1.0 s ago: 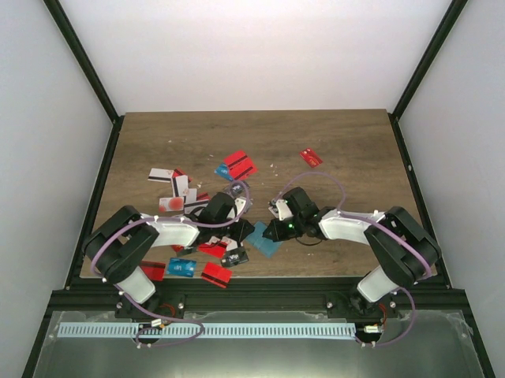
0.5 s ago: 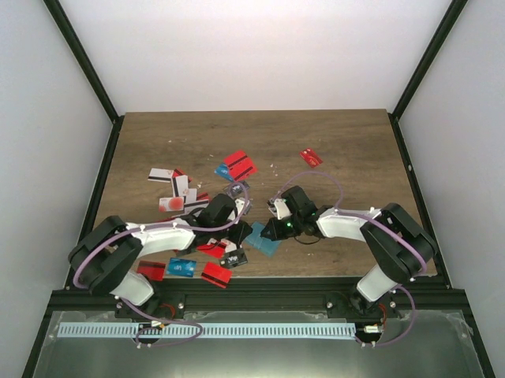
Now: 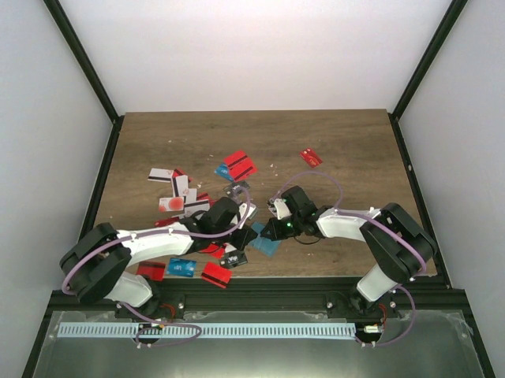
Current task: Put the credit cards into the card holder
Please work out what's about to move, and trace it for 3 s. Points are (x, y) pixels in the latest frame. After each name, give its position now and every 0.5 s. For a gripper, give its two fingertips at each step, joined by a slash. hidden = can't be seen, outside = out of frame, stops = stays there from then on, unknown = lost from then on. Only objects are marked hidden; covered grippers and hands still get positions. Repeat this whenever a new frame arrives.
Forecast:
teal card holder: (264, 239) (264, 238) (264, 238) (269, 241) (273, 240) stops
robot's left gripper: (257, 236)/(257, 236) (263, 239)/(263, 239) (262, 240)/(262, 240) (256, 246)/(256, 246) (255, 246)/(255, 246) (255, 239)/(257, 240) (231, 209)/(257, 218)
robot's right gripper: (263, 235)/(263, 235) (263, 235)/(264, 235) (264, 235)/(264, 235) (264, 237)/(270, 236) (264, 237)/(276, 235) (259, 221)/(283, 218) (273, 186)/(300, 185)

